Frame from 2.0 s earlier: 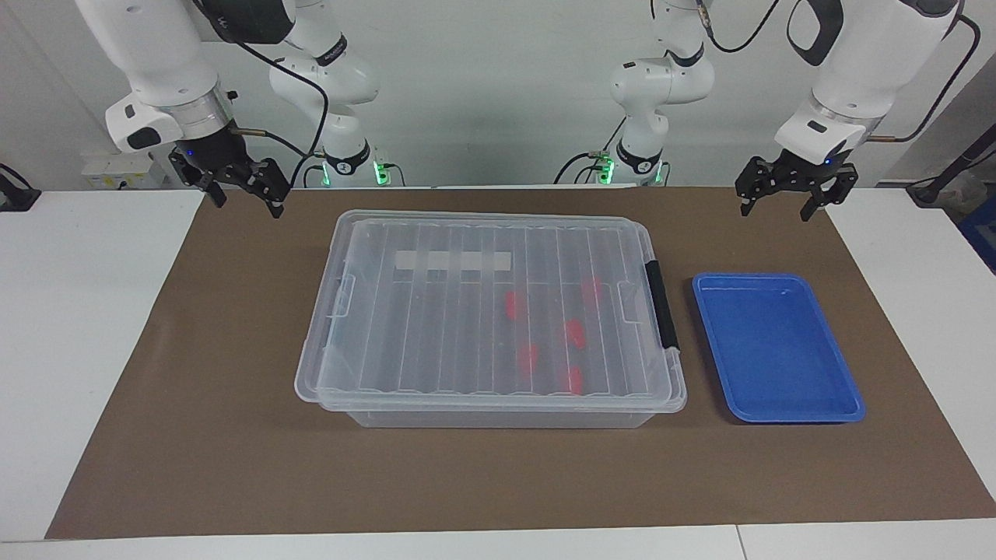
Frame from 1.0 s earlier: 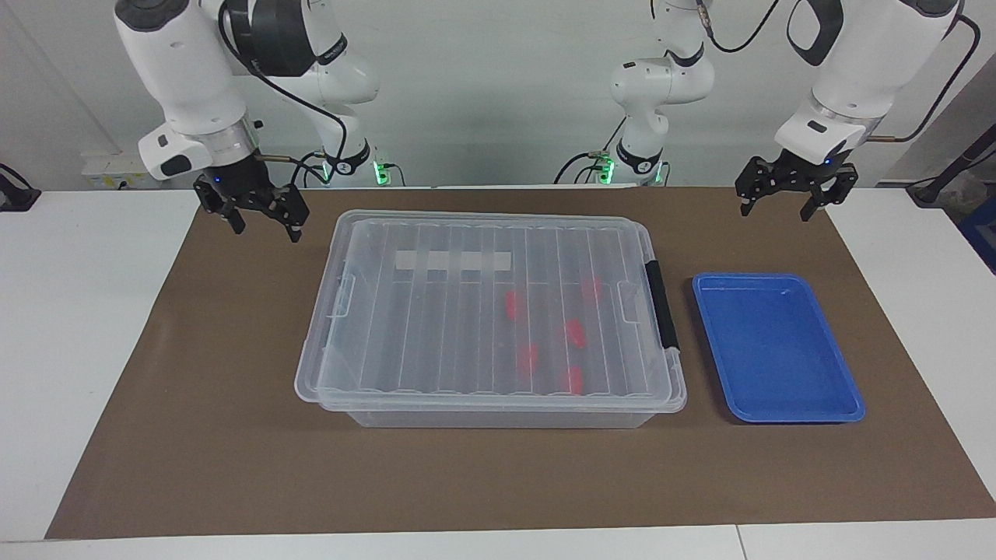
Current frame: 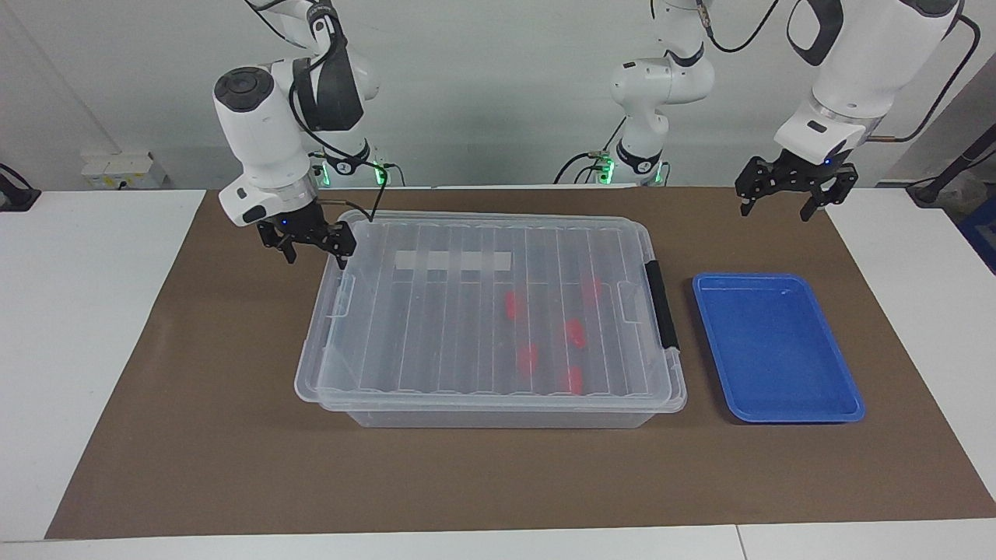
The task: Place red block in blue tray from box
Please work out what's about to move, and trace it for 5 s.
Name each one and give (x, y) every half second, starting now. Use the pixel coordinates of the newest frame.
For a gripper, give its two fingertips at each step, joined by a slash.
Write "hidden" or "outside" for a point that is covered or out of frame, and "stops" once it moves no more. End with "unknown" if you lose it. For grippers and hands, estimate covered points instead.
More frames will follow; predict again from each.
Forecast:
clear plastic box lid: (487, 306) (482, 306) (454, 306) (415, 306) (370, 305) (368, 305) (367, 305) (367, 305) (358, 305) stops
robot's left gripper: (748, 211)/(804, 215) (748, 211)/(804, 215) (748, 211)/(804, 215) (748, 207)/(803, 206) (674, 224)/(715, 210) (585, 292)/(627, 277) (577, 330)/(616, 315) (562, 327)/(597, 313) (554, 329)/(587, 315) (560, 331)/(579, 323) (572, 328)/(584, 322)
robot's right gripper: (294, 260)/(341, 265) (295, 256)/(341, 260) (261, 259)/(307, 262) (226, 258)/(272, 261) (184, 253)/(233, 255) (165, 249)/(215, 251) (163, 257)/(215, 259) (185, 267)/(232, 270) (172, 265)/(219, 268) (166, 261)/(214, 263) (219, 233)/(266, 239)

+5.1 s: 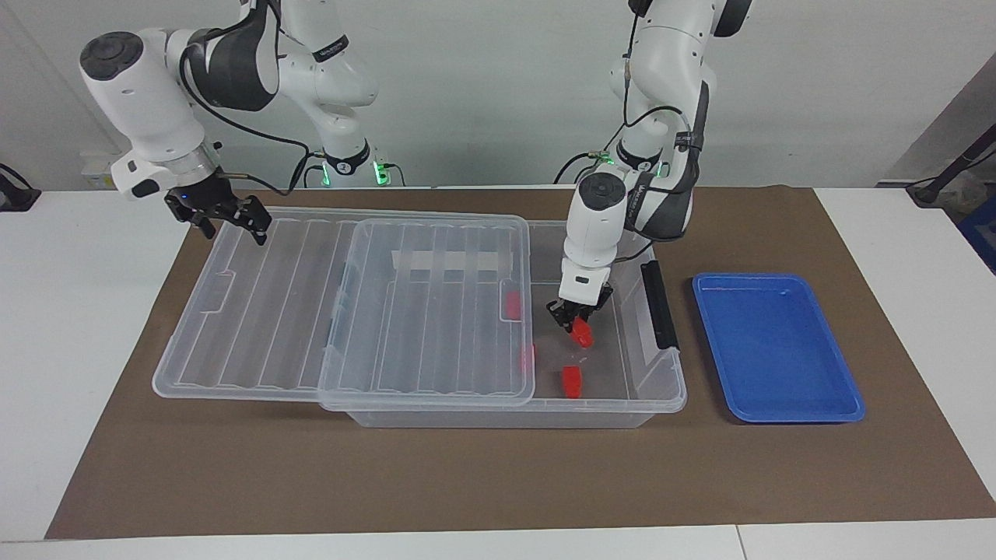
red block: (580, 331) (630, 305) (722, 274) (808, 280) (782, 307) (775, 333) (767, 341) stops
robot's left gripper: (577, 326)/(589, 320) (610, 290)/(623, 281) (715, 266)/(733, 263) (806, 271)/(824, 272) (767, 302)/(784, 303) (767, 323)/(783, 325) (760, 331)/(776, 333) (755, 329)/(783, 333) (780, 276)/(830, 280) (791, 218)/(846, 220) (779, 220)/(834, 224)
robot's right gripper: (224, 230)/(272, 237) (245, 216)/(296, 225) (232, 215)/(284, 225) (231, 215)/(283, 225) (225, 215)/(276, 226) (226, 213)/(278, 224) (224, 213)/(275, 224) (226, 214)/(275, 225) (222, 251)/(232, 253) (176, 273)/(176, 274) (190, 282)/(190, 282)

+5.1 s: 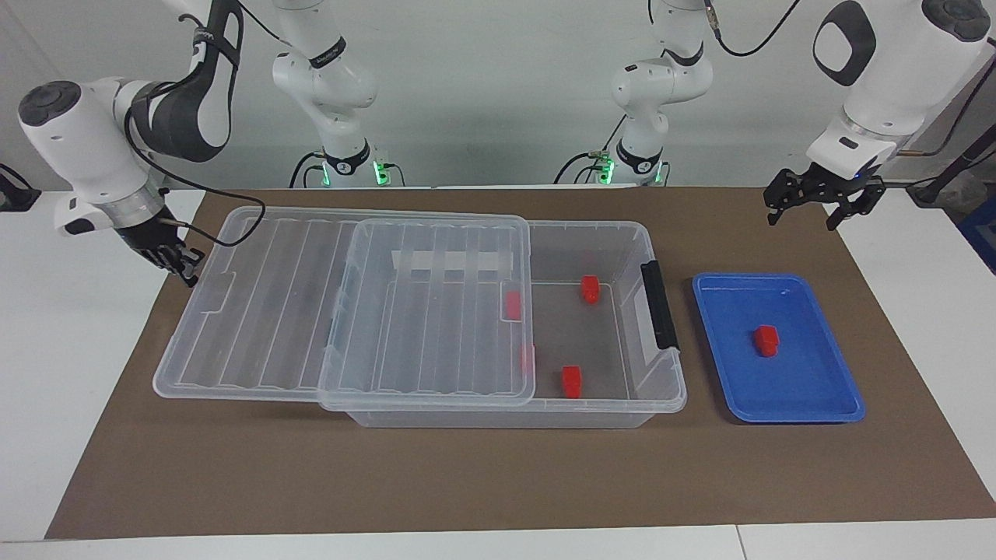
clear plastic box lid: (352, 305) (390, 306) (417, 306) (417, 306) (423, 306) (461, 308) (477, 307) (486, 306) (493, 307) (500, 309) (503, 310)
robot's left gripper: (776, 220)/(831, 224) (774, 227)/(830, 230) (762, 231)/(816, 232) (759, 231)/(813, 233) (760, 210)/(813, 212) (764, 203)/(818, 205) stops
robot's right gripper: (191, 283)/(191, 283) (226, 288)/(226, 288) (286, 287)/(286, 287) (244, 288)/(245, 288) (256, 291)/(256, 291) (297, 289)/(297, 289) (316, 286)/(316, 286) (321, 285)/(322, 285) (322, 284)/(323, 284) (334, 285)/(335, 285) (304, 276)/(314, 277)

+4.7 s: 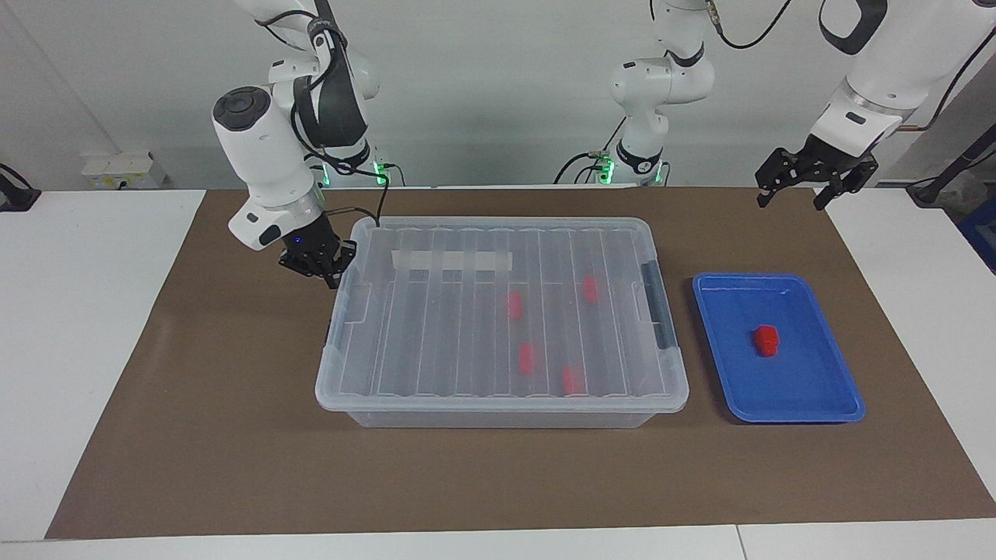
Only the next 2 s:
robot's right gripper: (326, 285)/(327, 285) (273, 262)/(301, 266) (207, 226)/(255, 238) (205, 207)/(257, 218) (215, 211)/(268, 219)

